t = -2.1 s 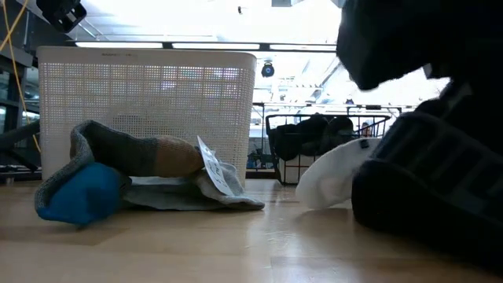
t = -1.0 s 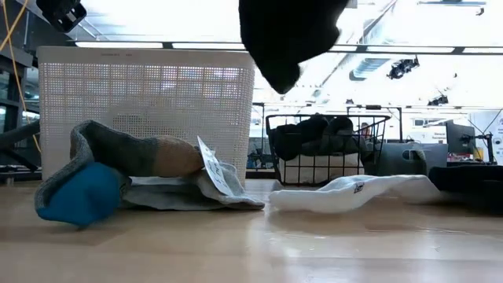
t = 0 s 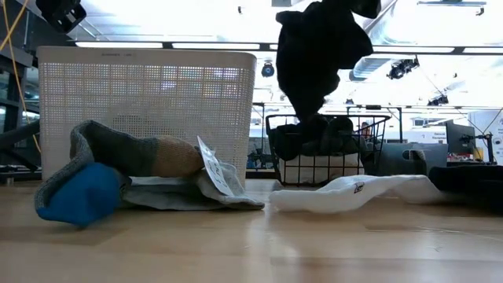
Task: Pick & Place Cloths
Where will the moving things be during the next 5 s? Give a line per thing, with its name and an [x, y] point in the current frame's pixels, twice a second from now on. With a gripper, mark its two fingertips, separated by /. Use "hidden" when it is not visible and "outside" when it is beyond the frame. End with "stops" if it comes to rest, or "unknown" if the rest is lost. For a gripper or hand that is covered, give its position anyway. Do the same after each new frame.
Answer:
black garment: [321, 59] [323, 79] [320, 104] [317, 129] [317, 136] [318, 133] stops
robot's right gripper: [320, 21]/[320, 22] [325, 46]/[325, 47] [319, 82]/[319, 82] [316, 124]/[316, 124] [309, 156]/[309, 157] [316, 129]/[319, 131] [319, 84]/[333, 99] [373, 51]/[395, 70] [424, 49]/[470, 58] [499, 36]/outside outside

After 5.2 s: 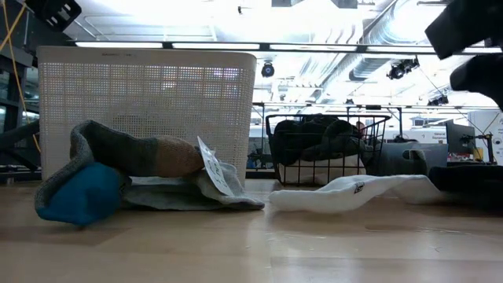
black sock: [475, 186] [473, 187] [475, 189] [475, 187] [458, 125] [440, 77] [419, 86] [407, 101] [403, 120] [398, 138] [405, 149]
white sock with logo: [365, 193] [365, 193] [367, 193] [368, 193] [376, 192] [382, 192] stops
robot's right gripper: outside outside outside outside outside [445, 57]/[445, 58] [420, 77]/[420, 77] [395, 94]/[395, 93] [392, 121]/[392, 121] [392, 140]/[392, 140] [403, 155]/[403, 155]

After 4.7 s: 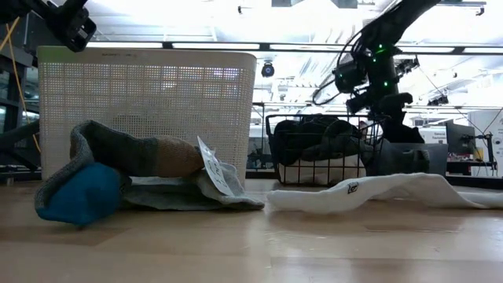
black garment: [318, 131] [318, 131] [325, 132] [332, 133] stops
black sock: [401, 142] [407, 152] [415, 156] [421, 157] stops
black wire basket: [327, 149] [327, 149] [335, 150] [343, 150] stops
gray plastic bin: [406, 164] [412, 164] [422, 164] [431, 165] stops
robot's left gripper: outside outside outside outside outside outside outside outside [95, 32]/outside [105, 92]/[53, 52] [157, 122]/[113, 112]
robot's right gripper: [395, 144]/[395, 144] [398, 157]/[398, 157] [404, 162]/[404, 162] [416, 161]/[416, 161] [413, 162]/[410, 162] [404, 144]/[401, 146] [395, 112]/[396, 116] [359, 74]/[369, 89] [350, 42]/[363, 68] [370, 20]/[375, 52] [386, 7]/[383, 44]

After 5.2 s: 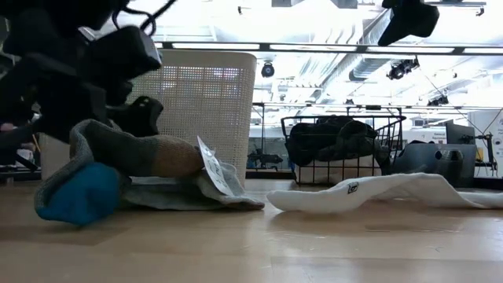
light gray sock with tag: [193, 190] [190, 190] [194, 177] [229, 113] [264, 49] [286, 11] [283, 12] [280, 10] [295, 11] [320, 16] [345, 21]
blue, gray and brown sock: [112, 169] [112, 172] [114, 176] [122, 180] [130, 183] [135, 186] stops
robot's left gripper: [166, 147]/[130, 147] [139, 184]/[118, 182] [111, 180]/[110, 180] [166, 78]/[166, 78] outside outside outside outside outside outside outside
robot's right gripper: [387, 8]/[382, 44] [388, 8]/[382, 44] [388, 8]/[382, 44] outside/[372, 34] outside outside outside outside outside outside [323, 9]/[323, 10]

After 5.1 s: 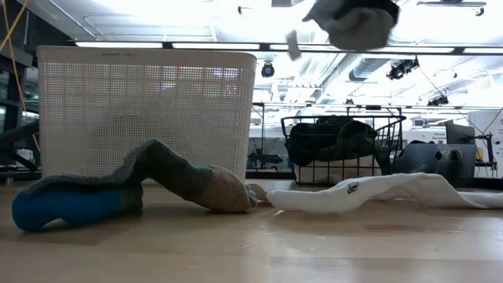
light gray sock with tag: [351, 22] [396, 56] [441, 88] [434, 118] [427, 140] [425, 151] stops
robot's right gripper: [335, 19]/[335, 20] [410, 73]/[410, 73] [438, 92]/[439, 91] [423, 120]/[424, 120] [414, 142]/[415, 142] [411, 161]/[412, 161] [406, 162]/[412, 163] [393, 143]/[413, 148] [381, 113]/[398, 123] [373, 72]/[384, 89] [370, 24]/[372, 47]

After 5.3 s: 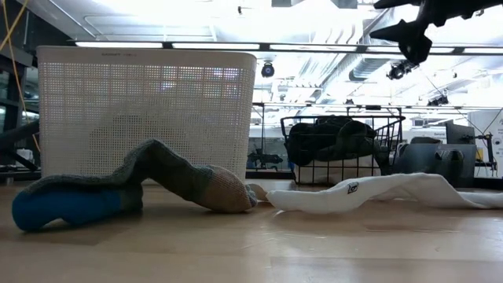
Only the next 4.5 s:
blue, gray and brown sock: [135, 186] [135, 186] [136, 186] [138, 187] [146, 185] [222, 117] [307, 24] [312, 22] [325, 16] [348, 10]
robot's left gripper: outside [187, 11]/outside [170, 61]/[153, 36] [170, 129]/[113, 114] [163, 167]/[126, 163] [189, 102]/[188, 102] outside [302, 13]/[302, 13] [320, 3]/[320, 3] outside
robot's right gripper: [374, 8]/[370, 34] outside/[380, 25] [412, 20]/[385, 46] [410, 23]/[382, 49] [402, 28]/[378, 51] [397, 16]/[374, 42] outside/[364, 1] outside outside outside/[320, 10]

